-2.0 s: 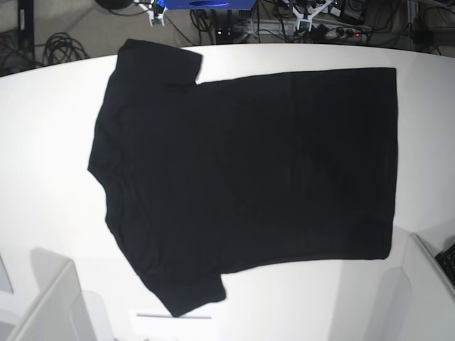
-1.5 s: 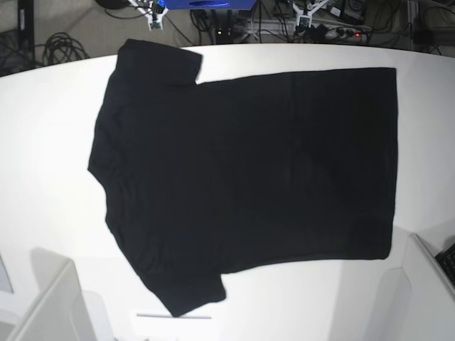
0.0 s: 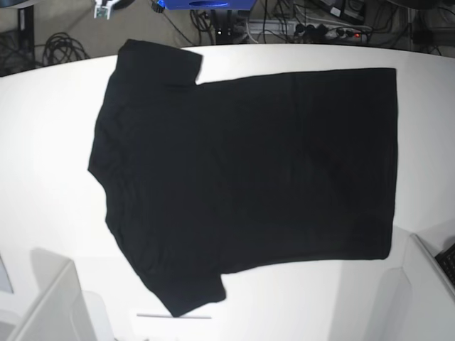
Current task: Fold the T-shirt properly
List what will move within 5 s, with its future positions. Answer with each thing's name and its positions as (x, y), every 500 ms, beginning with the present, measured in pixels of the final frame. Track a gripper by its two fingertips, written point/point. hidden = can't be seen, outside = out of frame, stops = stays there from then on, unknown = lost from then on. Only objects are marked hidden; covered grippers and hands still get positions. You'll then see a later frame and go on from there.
robot's left gripper: (352, 1)/(352, 1) (392, 43)/(392, 43) (408, 62)/(387, 64) (416, 61)/(393, 66) (409, 64)/(387, 71) (401, 65)/(381, 73) (400, 78)/(383, 89) (384, 84)/(383, 85) (396, 84)/(396, 84) (392, 95)/(392, 95) (392, 108)/(392, 108)
robot's right gripper: (114, 3)/(114, 3) (86, 57)/(85, 57) (109, 91)/(98, 83) (112, 94)/(103, 85) (124, 84)/(119, 80) (122, 79)/(121, 79) (122, 79)/(121, 79) (121, 79)/(121, 79) (122, 82)/(122, 81) (124, 99)/(123, 99) (131, 132)/(131, 132)

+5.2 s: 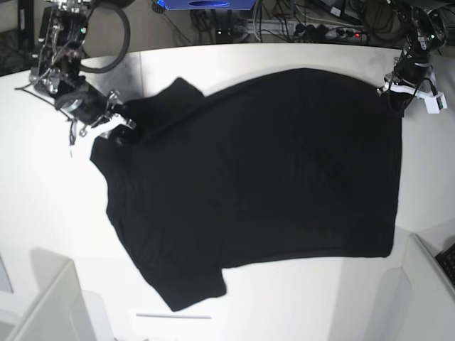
black T-shirt: (246, 177) (246, 189) (245, 197) stops
robot's left gripper: (392, 114)/(392, 114) (397, 124)/(396, 125) (398, 132)/(398, 133) (400, 143)/(399, 144) (399, 150)/(398, 151) (404, 152)/(401, 156) (430, 133)/(412, 154) (416, 109)/(401, 128) (412, 125)/(400, 146) (405, 130)/(392, 150) (399, 132)/(394, 141)
robot's right gripper: (131, 146)/(130, 146) (130, 168)/(130, 168) (129, 183)/(128, 183) (131, 194)/(131, 194) (138, 198)/(138, 197) (141, 201)/(134, 194) (106, 195)/(100, 186) (108, 148)/(101, 135) (104, 144)/(98, 131) (104, 158)/(99, 145) (104, 158)/(99, 145)

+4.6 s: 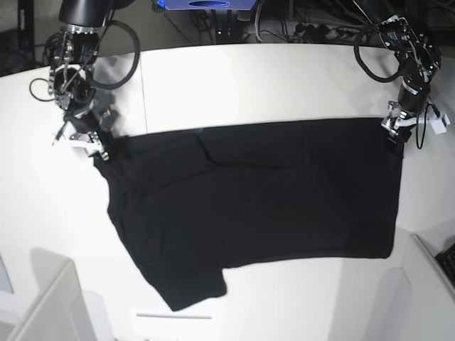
black T-shirt: (245, 200) (245, 200) (247, 189) (245, 167) (242, 151) (241, 145) stops
robot's left gripper: (405, 130)/(392, 150) (395, 134)/(394, 135) (398, 120)/(397, 121) (401, 97)/(400, 98) (397, 89)/(396, 90) (396, 75)/(395, 76) (396, 73)/(394, 74) (440, 73)/(422, 91) (448, 107)/(438, 117) (434, 118)/(434, 118) (417, 120)/(417, 120)
robot's right gripper: (104, 158)/(99, 145) (103, 156)/(99, 146) (101, 134)/(100, 133) (100, 109)/(99, 108) (92, 84)/(91, 83) (93, 79)/(92, 78) (93, 79)/(92, 78) (77, 85)/(72, 74) (96, 164)/(88, 154) (102, 225)/(93, 210) (123, 247)/(109, 237)

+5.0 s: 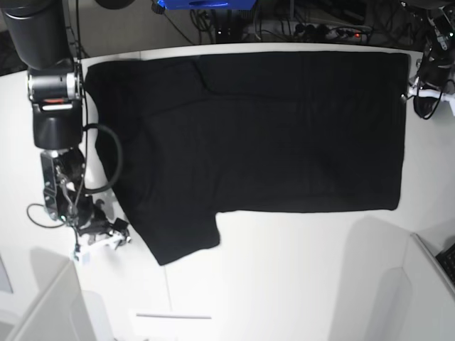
robot's left gripper: (419, 118)/(419, 118) (413, 121)/(413, 121) (412, 118)/(412, 118) (429, 111)/(429, 111) (431, 122)/(425, 125) (436, 156)/(408, 174) (417, 193)/(390, 211) (404, 204)/(375, 220) (388, 208)/(387, 209) (386, 210)/(386, 211) (396, 199)/(396, 199)
robot's right gripper: (122, 245)/(107, 236) (131, 250)/(112, 242) (136, 240)/(117, 232) (151, 238)/(133, 232) (140, 232)/(139, 232) (139, 232)/(139, 232) (138, 232)/(138, 232) (138, 232)/(138, 232) (138, 232)/(138, 232) (134, 238)/(133, 237) (136, 233)/(136, 233)

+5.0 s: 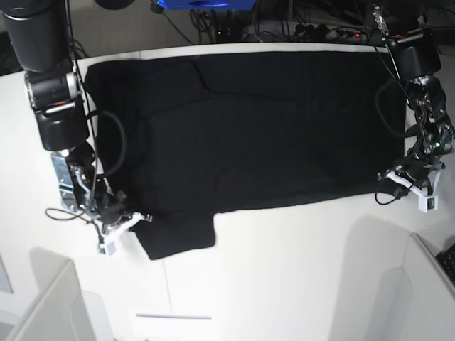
black T-shirt: (240, 139) (238, 134) (237, 130) (239, 123) (242, 112) (243, 104) (243, 97) (244, 96) (244, 95) (244, 95) (252, 104)
robot's left gripper: (396, 197)/(395, 197) (397, 185)/(396, 185) (385, 171)/(384, 171) (402, 160)/(401, 160) (413, 151)/(412, 151) (411, 129)/(410, 129) (420, 109)/(419, 109) (413, 91)/(412, 91) (411, 89)/(409, 89) (424, 92)/(399, 91) (389, 94)/(389, 94)
robot's right gripper: (136, 233)/(135, 233) (134, 232)/(133, 232) (117, 224)/(117, 224) (112, 210)/(111, 210) (100, 190)/(100, 190) (100, 165)/(100, 165) (99, 135)/(99, 135) (101, 124)/(100, 124) (108, 117)/(107, 117) (113, 134)/(106, 133) (129, 131)/(129, 131)

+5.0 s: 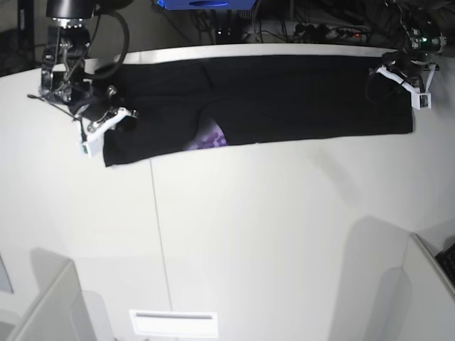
black T-shirt: (252, 104) (249, 116) (247, 129) (245, 141) (245, 141) (245, 141) (253, 140) (261, 138) (269, 138) (260, 138) (246, 139)
robot's left gripper: (389, 94)/(389, 94) (391, 138)/(391, 138) (437, 120)/(429, 122) (433, 100)/(404, 107) (431, 95)/(403, 102) (419, 113)/(390, 119) (402, 115)/(384, 118) (404, 115)/(403, 116) (428, 124)/(426, 124) (381, 132)/(379, 131) (316, 138)/(314, 137)
robot's right gripper: (129, 131)/(129, 131) (118, 166)/(117, 166) (123, 166)/(123, 166) (134, 157)/(134, 157) (135, 146)/(135, 146) (136, 146)/(136, 146) (136, 146)/(136, 146) (137, 136)/(137, 136) (155, 135)/(155, 135) stops

